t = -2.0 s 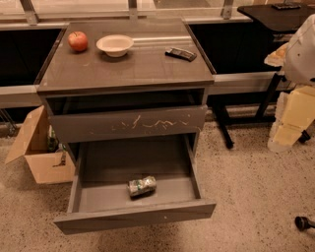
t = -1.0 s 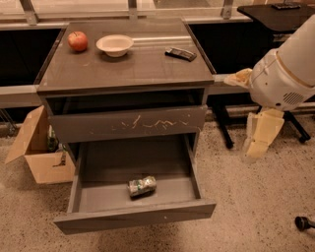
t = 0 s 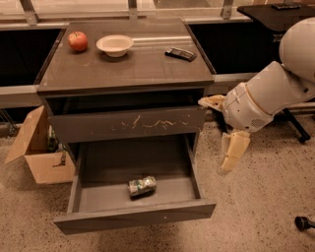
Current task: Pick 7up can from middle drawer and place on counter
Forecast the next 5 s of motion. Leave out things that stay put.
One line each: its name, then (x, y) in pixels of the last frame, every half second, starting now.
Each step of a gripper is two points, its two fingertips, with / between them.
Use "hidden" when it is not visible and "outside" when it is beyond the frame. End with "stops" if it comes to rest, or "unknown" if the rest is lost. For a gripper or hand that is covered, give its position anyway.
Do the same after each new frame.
robot gripper with yellow fingers: (199, 102)/(222, 173) (187, 111)/(209, 178) (171, 123)/(192, 183) (161, 132)/(183, 186) (155, 138)/(176, 190) (146, 144)/(166, 191) (141, 149)/(158, 193) (139, 152)/(155, 195) (138, 155)/(154, 196) (138, 157)/(151, 198) (137, 158)/(150, 200)

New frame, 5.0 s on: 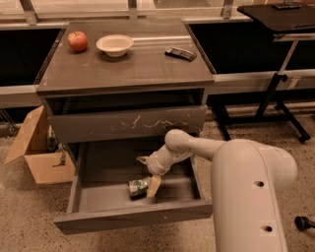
crumpled green and silver 7up can: (142, 187) (142, 187) (142, 186) (141, 183) (142, 178) (144, 172) (149, 165) (149, 153) (151, 140) (154, 126) (156, 109)
robot gripper with yellow fingers: (137, 158)/(150, 200) (135, 163)/(148, 201) (133, 171)/(142, 197) (133, 176)/(138, 191) (135, 170)/(140, 186) (138, 163)/(143, 181) (143, 156)/(149, 174) (144, 143)/(150, 162) (146, 129)/(153, 149) (147, 114)/(156, 137) (150, 96)/(158, 120)

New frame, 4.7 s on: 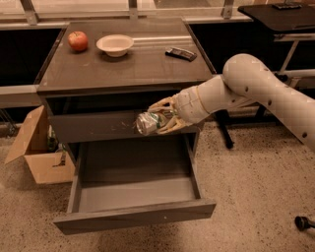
crumpled green and silver 7up can: (155, 122) (157, 103) (159, 84) (160, 71) (156, 66) (151, 60) (148, 55) (147, 52) (148, 51) (148, 56) (149, 62)
robot gripper with yellow fingers: (148, 109)/(157, 132) (151, 90)/(159, 114) (153, 70)/(160, 96) (155, 58)/(161, 84) (151, 54)/(159, 79) (147, 48)/(154, 72) (145, 44)/(151, 66) (145, 42)/(149, 63) (146, 42)/(149, 62) (150, 35)/(153, 68) (154, 29)/(157, 74)

